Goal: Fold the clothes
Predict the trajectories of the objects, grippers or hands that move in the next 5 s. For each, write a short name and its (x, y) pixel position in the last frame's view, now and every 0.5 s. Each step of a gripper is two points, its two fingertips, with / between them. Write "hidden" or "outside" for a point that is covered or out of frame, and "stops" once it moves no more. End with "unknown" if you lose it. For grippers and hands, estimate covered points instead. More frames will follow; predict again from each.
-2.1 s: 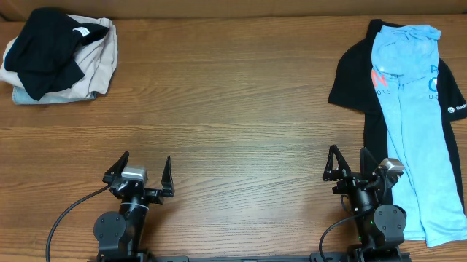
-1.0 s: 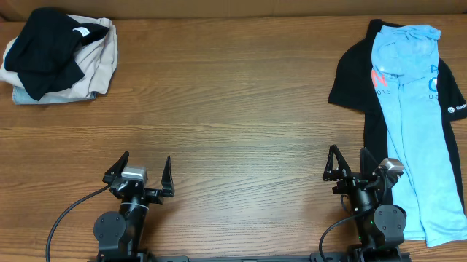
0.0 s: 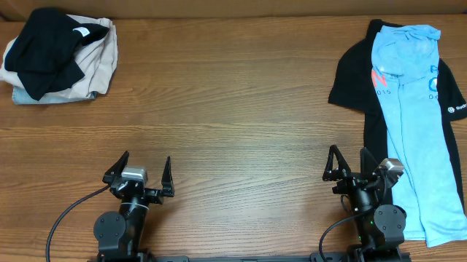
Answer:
light blue t-shirt: (417, 133) (417, 133) (417, 133) (417, 133) (417, 133) (417, 133) (417, 133) (417, 133) (417, 133) (411, 129) (355, 128)
robot's left gripper: (129, 154)/(168, 158) (132, 154)/(169, 157) (123, 154)/(164, 160) (113, 133)/(156, 133) (119, 117)/(158, 112) (126, 115)/(162, 109) (126, 114)/(162, 108) (126, 114)/(162, 108) (126, 114)/(162, 108) (124, 106)/(161, 101) (123, 101)/(159, 96)
robot's right gripper: (332, 147)/(363, 150) (329, 148)/(359, 149) (350, 140)/(390, 138) (354, 95)/(401, 100) (327, 81)/(366, 81) (392, 90)/(421, 109) (402, 107)/(418, 120) (401, 111)/(412, 120) (405, 116)/(405, 116) (410, 105)/(410, 105) (327, 85)/(327, 85)

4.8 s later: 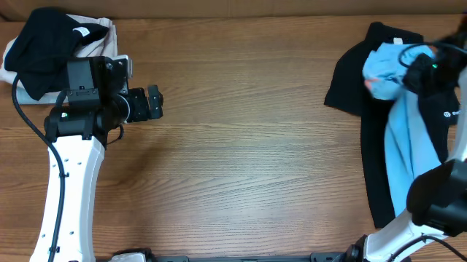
light blue t-shirt: (406, 122) (296, 135) (225, 167) (225, 167) (225, 167) (225, 167) (225, 167) (225, 166) (226, 158) (232, 132) (228, 130)
robot's left gripper: (124, 104)/(160, 98) (108, 103)/(144, 95) (106, 101)/(143, 96) (182, 102)/(212, 117) (204, 123)/(219, 133) (202, 134)/(215, 141) (199, 128)/(213, 135) (208, 138)/(208, 138) (201, 81)/(201, 81) (189, 42)/(190, 42) (176, 43)/(176, 43)
robot's right gripper: (396, 84)/(396, 84) (251, 121)/(252, 120) (264, 111)/(283, 108) (316, 81)/(339, 86) (327, 78)/(350, 84) (327, 78)/(351, 84) (328, 77)/(352, 84) (328, 77)/(352, 84) (328, 79)/(353, 86) (301, 81)/(319, 82) (280, 108)/(299, 109)

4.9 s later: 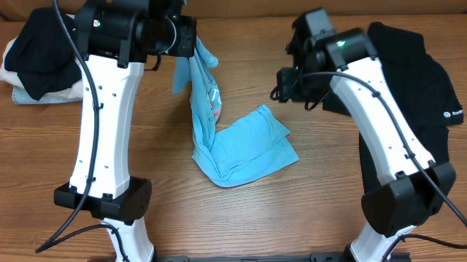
light blue t-shirt: (231, 130) (215, 130) (215, 131) (217, 130) (213, 110) (215, 101) (223, 104) (230, 173) (231, 167) (220, 98) (208, 20)
robot's left gripper: (182, 42)/(182, 42) (148, 47)/(148, 47) (144, 52)/(145, 52) (143, 55)/(144, 55) (66, 53)/(67, 53) (43, 60)/(44, 60) (31, 60)/(31, 60) outside outside outside outside
robot's right gripper: (279, 100)/(298, 100) (280, 127)/(293, 128) (279, 134)/(290, 136) (285, 133)/(285, 133) (369, 59)/(370, 59) (405, 58)/(405, 58) (425, 55)/(425, 55) outside outside outside outside

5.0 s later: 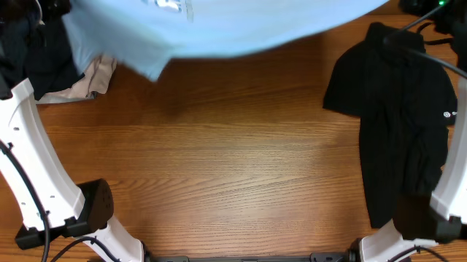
light blue t-shirt: (208, 20) (217, 60) (226, 100) (230, 159) (224, 175) (218, 124) (220, 115) (217, 124) stops
robot's left gripper: outside (93, 49)/(93, 49) (58, 58)/(58, 58) outside outside (72, 15)/(72, 15) (114, 48)/(114, 48) (92, 69)/(122, 62) (75, 69)/(113, 56) (62, 120)/(107, 100) (107, 189)/(143, 168)
robot's right gripper: outside (375, 50)/(375, 50) (415, 65)/(416, 65) outside (456, 59)/(456, 59) (371, 19)/(371, 19) (348, 60)/(348, 60) (337, 77)/(357, 84) (343, 77)/(366, 85) (375, 106)/(406, 115) (346, 151)/(365, 158)

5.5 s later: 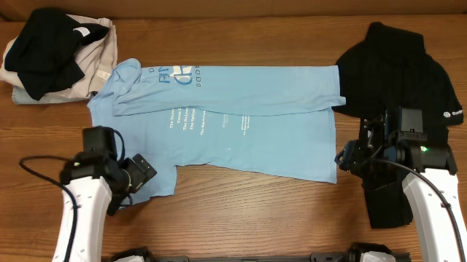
light blue t-shirt: (216, 124) (216, 124) (216, 125) (218, 125) (218, 125) (218, 125) (219, 126) (220, 122) (219, 107) (216, 103) (216, 103)
robot's left gripper: (122, 201)/(149, 174) (126, 204)/(148, 178) (131, 193)/(141, 183) (134, 185)/(134, 185) (130, 175)/(131, 175) (130, 173)/(130, 172) (130, 173)/(130, 173) (118, 156)/(118, 156) (114, 122)/(114, 122) (122, 96)/(129, 93) (123, 114)/(151, 98)
robot's right gripper: (336, 160)/(352, 166) (336, 158)/(352, 165) (336, 157)/(352, 163) (338, 160)/(347, 164) (329, 176)/(342, 183) (327, 175)/(340, 183) (331, 180)/(331, 180) (339, 172)/(339, 172) (341, 130)/(341, 130) (332, 105)/(336, 106) (327, 103)/(350, 112)

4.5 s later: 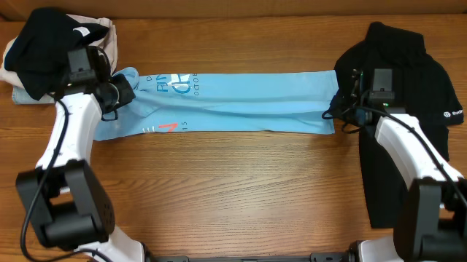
light blue t-shirt: (216, 103) (216, 103) (215, 103) (215, 102) (230, 108) (248, 113) (239, 113) (223, 112) (216, 111) stops
black shirt with white sleeve logo: (397, 119) (397, 119) (397, 119) (397, 119) (401, 120) (404, 121) (394, 121) (380, 120) (372, 119) stops
robot's left gripper: (122, 96)/(129, 93) (123, 114)/(151, 98) (121, 112)/(149, 96) (122, 113)/(150, 98) (123, 120)/(151, 104) (121, 125)/(151, 109) (117, 117)/(148, 103) stops
robot's right gripper: (332, 105)/(336, 106) (327, 103)/(350, 112) (324, 112)/(341, 117) (322, 105)/(334, 109) (341, 121)/(341, 122) (372, 119)/(373, 120) (318, 105)/(319, 106) (268, 104)/(269, 104) (256, 102)/(273, 104) (301, 97)/(325, 103) (308, 115)/(326, 120)

